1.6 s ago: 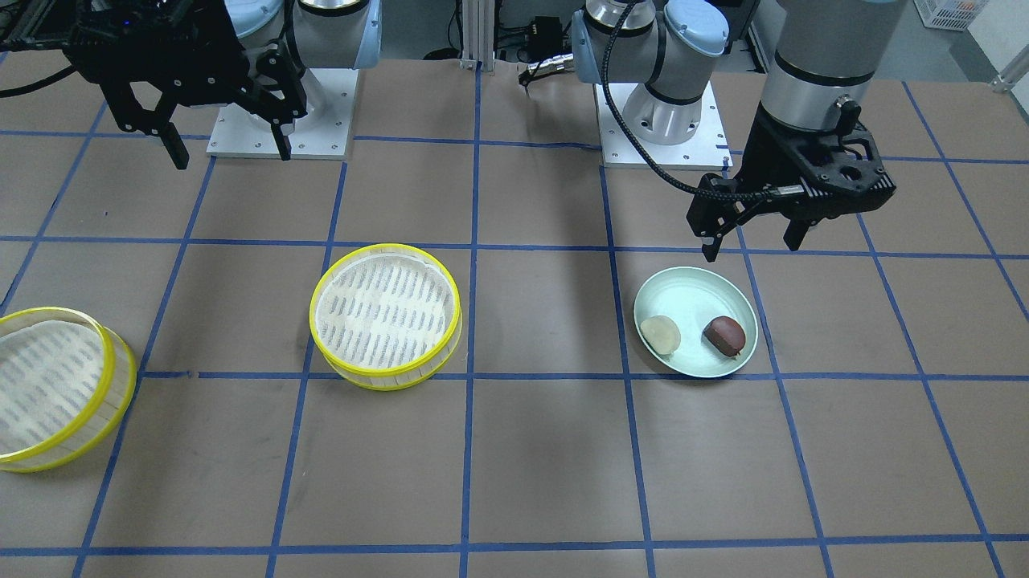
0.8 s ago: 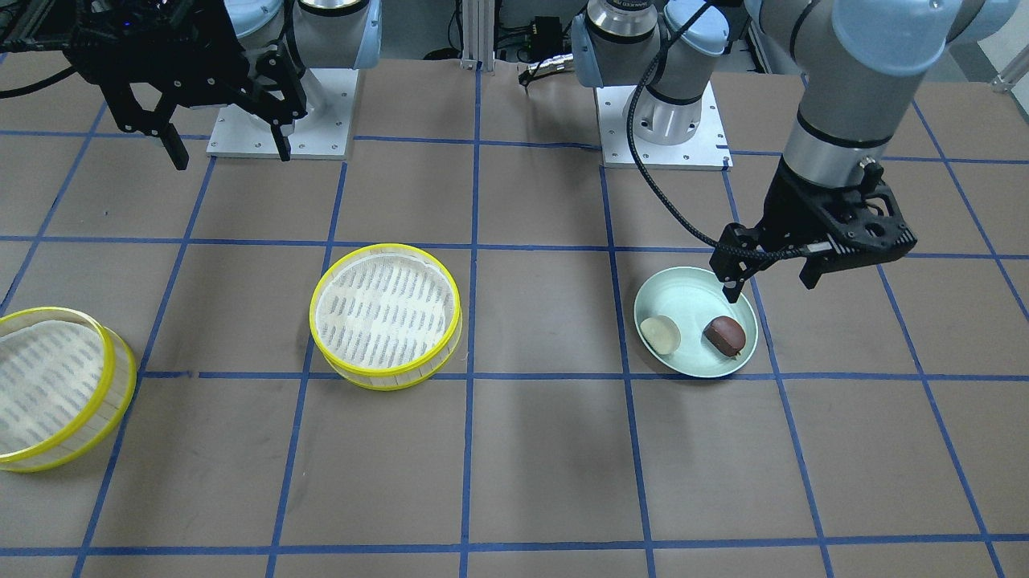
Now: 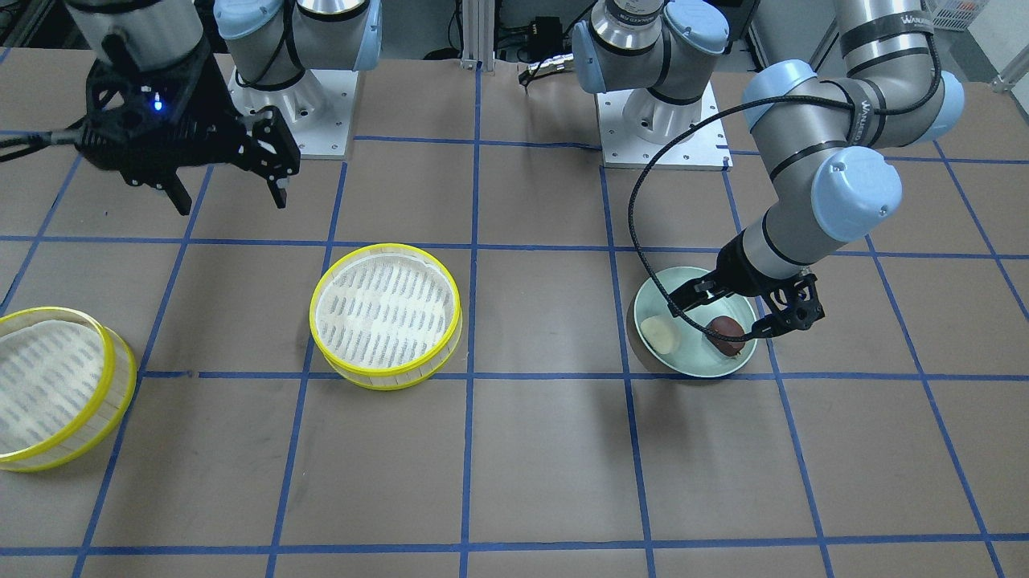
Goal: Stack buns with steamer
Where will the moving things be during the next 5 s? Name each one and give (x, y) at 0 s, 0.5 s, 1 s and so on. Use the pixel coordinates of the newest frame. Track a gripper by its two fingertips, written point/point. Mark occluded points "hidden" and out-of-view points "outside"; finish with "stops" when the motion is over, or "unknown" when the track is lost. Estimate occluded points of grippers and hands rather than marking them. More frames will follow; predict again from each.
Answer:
white bun: (659, 334) (659, 334) (659, 334) (653, 333) (615, 329) (563, 325) (454, 322) (413, 309) (386, 301) stops
yellow steamer tray with cloth liner: (48, 387) (48, 387) (48, 387) (49, 385) (50, 375) (53, 361) (65, 338) (102, 328) (149, 322) (207, 322) (248, 317)
robot's left gripper: (720, 294)/(672, 312) (702, 316)/(658, 334) (685, 324)/(648, 341) (670, 328)/(656, 335) (670, 329)/(666, 331) (557, 319)/(552, 320) (457, 315)/(453, 316) (407, 297)/(403, 298) (414, 286)/(386, 295) (434, 280)/(376, 297) (527, 302)/(470, 318)
robot's right gripper: (273, 205)/(187, 211) (106, 282)/(27, 283) outside outside outside outside outside (8, 323)/(1, 324) (54, 319)/(47, 319) (119, 319)/(112, 319) (165, 310)/(158, 310)

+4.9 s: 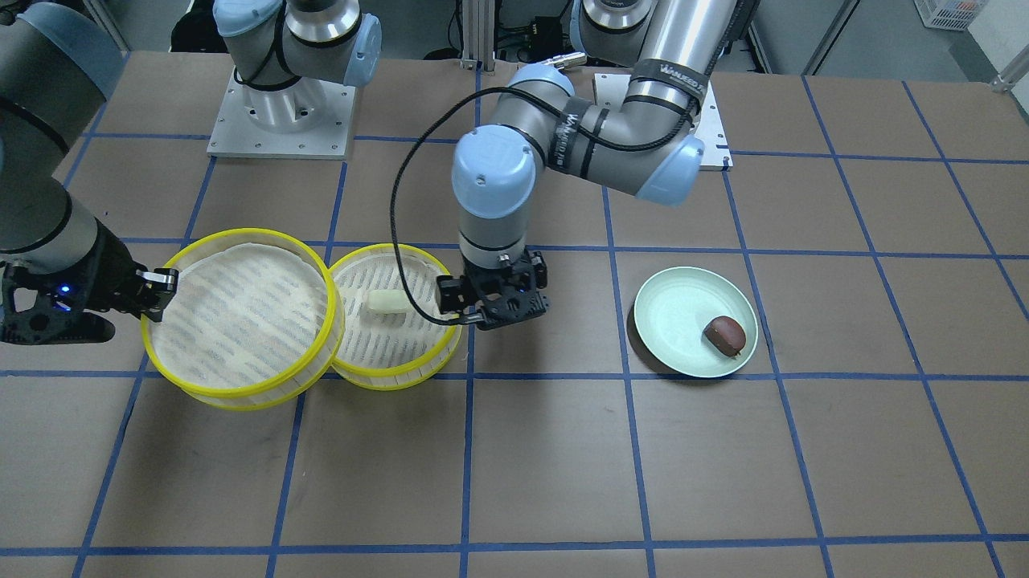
brown bun: (725, 336) (725, 336) (725, 336) (725, 336) (725, 336) (729, 337) (732, 339) (735, 340) (682, 318) (614, 295) (508, 273)
yellow steamer tray with cloth liner: (243, 318) (291, 308) (339, 297) (380, 289) stops
robot's left gripper: (512, 299)/(455, 315) (653, 315)/(592, 330) (756, 306)/(699, 320) (763, 303)/(714, 316) (756, 308)/(710, 321) (745, 315)/(703, 328) (733, 319)/(710, 327) (729, 326)/(725, 328) (684, 314)/(679, 316) (608, 275)/(603, 276) (485, 242)/(480, 243)
robot's right gripper: (159, 312)/(152, 312) (241, 285)/(235, 285) (282, 285)/(276, 286) (306, 286)/(300, 287) (307, 291)/(301, 292) (304, 296)/(298, 296) (302, 293)/(296, 294) (307, 291)/(301, 291) (306, 290)/(297, 291) (309, 291)/(253, 294) (266, 234)/(175, 236)

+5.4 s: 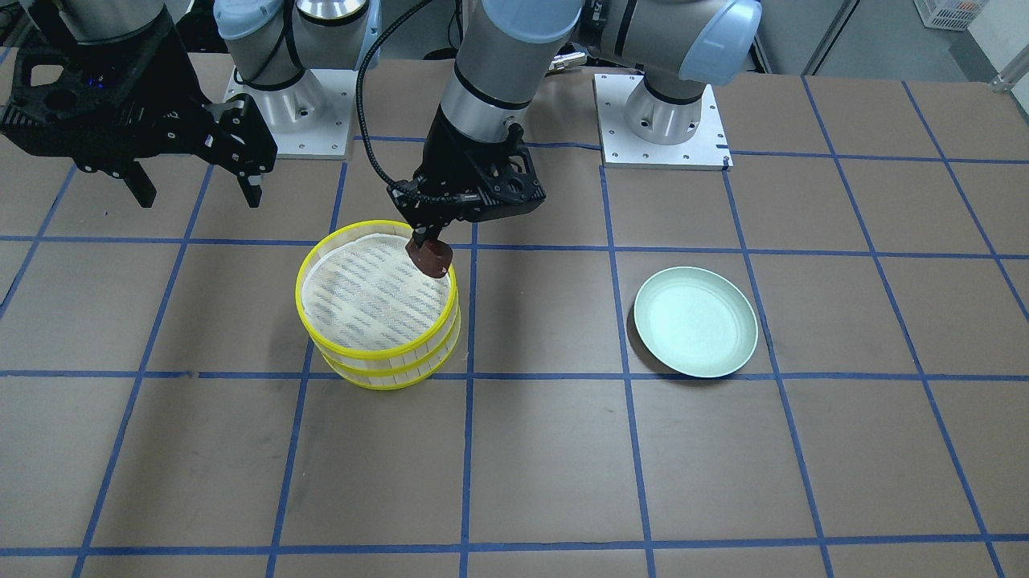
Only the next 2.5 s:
robot's left gripper: (423, 243)/(418, 244) (405, 256)/(386, 262) (420, 247)/(364, 264) (503, 265)/(438, 280) (681, 228)/(606, 240) (821, 152)/(740, 169)

